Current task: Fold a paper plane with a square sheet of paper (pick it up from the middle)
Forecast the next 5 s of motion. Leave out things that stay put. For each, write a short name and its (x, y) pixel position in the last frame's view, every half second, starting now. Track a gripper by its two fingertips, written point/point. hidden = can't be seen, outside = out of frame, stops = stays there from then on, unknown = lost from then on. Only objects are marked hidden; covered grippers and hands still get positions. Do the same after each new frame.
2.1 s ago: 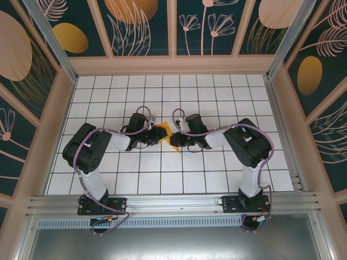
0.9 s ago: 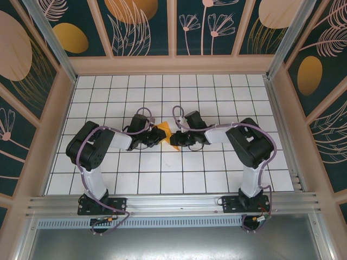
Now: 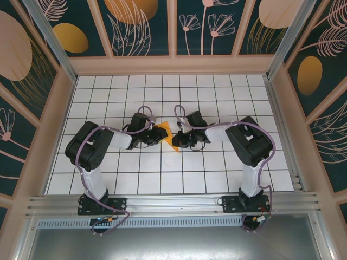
robot's right gripper: (172, 145)/(172, 145) (171, 145)/(173, 145) (173, 146)/(175, 147) (174, 148)/(175, 148) (177, 150)/(178, 150) (176, 150)/(179, 150) (171, 141)/(173, 141) (172, 146)/(173, 147) (172, 147)/(173, 147) (172, 151)/(173, 151) (172, 152)/(173, 152)

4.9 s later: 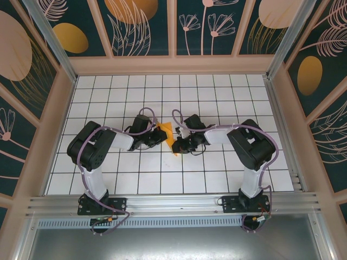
orange folded paper plane: (168, 136) (168, 136) (167, 136) (167, 135) (167, 135) (167, 135) (166, 135) (166, 135) (167, 136) (170, 139) (172, 142)
robot's left gripper: (167, 138)/(167, 138) (167, 138)/(167, 138) (166, 137)/(167, 137) (166, 137)/(166, 137) (166, 137)/(166, 137) (166, 137)/(166, 137) (166, 138)/(166, 137) (166, 138)/(166, 137) (165, 138)/(166, 137) (166, 138)/(166, 137) (165, 130)/(166, 130)
robot's right gripper: (172, 152)/(173, 152) (171, 155)/(172, 155) (175, 146)/(177, 146) (174, 148)/(177, 148) (174, 150)/(176, 150) (175, 153)/(176, 153) (173, 150)/(175, 150) (169, 151)/(169, 151) (170, 153)/(170, 153) (175, 159)/(175, 159) (175, 159)/(175, 158)

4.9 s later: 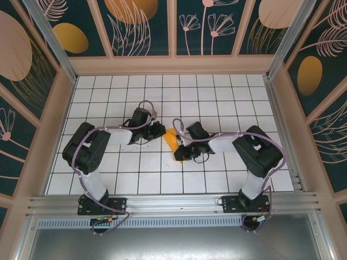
robot's left gripper: (165, 132)/(166, 132) (164, 131)/(165, 130) (164, 130)/(165, 130) (163, 129)/(164, 129) (156, 122)/(157, 122) (167, 135)/(167, 135) (165, 135)/(166, 135) (158, 127)/(158, 127) (150, 122)/(150, 122) (168, 132)/(169, 132) (168, 134)/(168, 134)
robot's right gripper: (175, 159)/(175, 158) (175, 158)/(175, 158) (175, 159)/(175, 158) (175, 158)/(175, 158) (175, 158)/(175, 158) (175, 158)/(175, 158) (175, 158)/(175, 158) (175, 156)/(175, 156) (175, 156)/(175, 156) (174, 154)/(174, 154) (173, 149)/(173, 149)

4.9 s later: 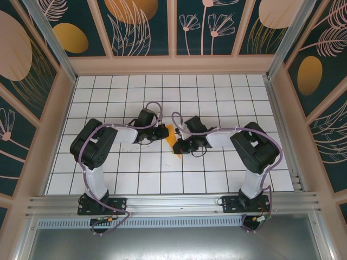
robot's left gripper: (168, 134)/(168, 134) (168, 133)/(168, 133) (168, 134)/(168, 133) (167, 134)/(168, 134) (168, 133)/(168, 133) (167, 133)/(168, 132) (163, 127)/(174, 124) (165, 135)/(175, 133) (162, 139)/(167, 137) (168, 133)/(168, 133) (165, 132)/(166, 132)
robot's right gripper: (173, 152)/(174, 152) (171, 147)/(172, 147) (177, 155)/(177, 155) (178, 156)/(178, 156) (180, 159)/(180, 159) (182, 148)/(185, 148) (193, 127)/(206, 131) (202, 123)/(214, 129) (202, 124)/(214, 130) (202, 124)/(213, 130) (194, 122)/(205, 127)

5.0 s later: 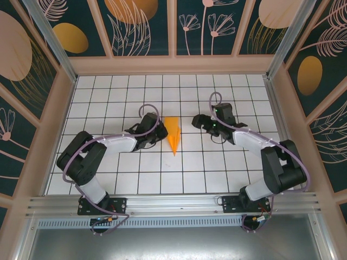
orange folded paper plane: (172, 133) (168, 137) (168, 137) (169, 137) (168, 137) (167, 138) (167, 139) (167, 139) (167, 139) stops
robot's left gripper: (166, 132)/(166, 132) (162, 137)/(162, 136) (162, 137)/(163, 137) (160, 138)/(161, 138) (158, 140)/(159, 139) (160, 139)/(160, 139) (160, 139)/(160, 139) (160, 140)/(160, 140) (160, 140)/(160, 140) (159, 140)/(160, 140) (156, 138)/(162, 136)
robot's right gripper: (194, 122)/(205, 127) (171, 127)/(177, 128) (168, 130)/(171, 131) (169, 132)/(177, 133) (171, 134)/(180, 136) (169, 135)/(177, 137) (168, 139)/(174, 139) (166, 143)/(173, 144) (165, 144)/(174, 144) (164, 144)/(174, 143) (169, 144)/(174, 143)

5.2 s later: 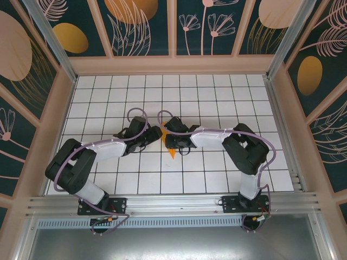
orange folded paper plane: (170, 139) (172, 138) (181, 131) (182, 128) (181, 122) (181, 114) stops
robot's left gripper: (151, 137)/(159, 133) (144, 139)/(156, 132) (142, 140)/(156, 132) (142, 140)/(156, 132) (142, 141)/(156, 132) (141, 136)/(156, 128) (140, 134)/(156, 127) (138, 133)/(154, 126) (114, 113)/(131, 104) (85, 121)/(104, 112) (86, 123)/(106, 117)
robot's right gripper: (169, 143)/(174, 143) (172, 141)/(175, 141) (184, 132)/(186, 132) (183, 131)/(186, 131) (183, 131)/(185, 131) (182, 119)/(184, 119) (179, 115)/(184, 115) (180, 111)/(187, 112) (214, 89)/(230, 96) (255, 115)/(271, 127) (244, 117)/(261, 124)

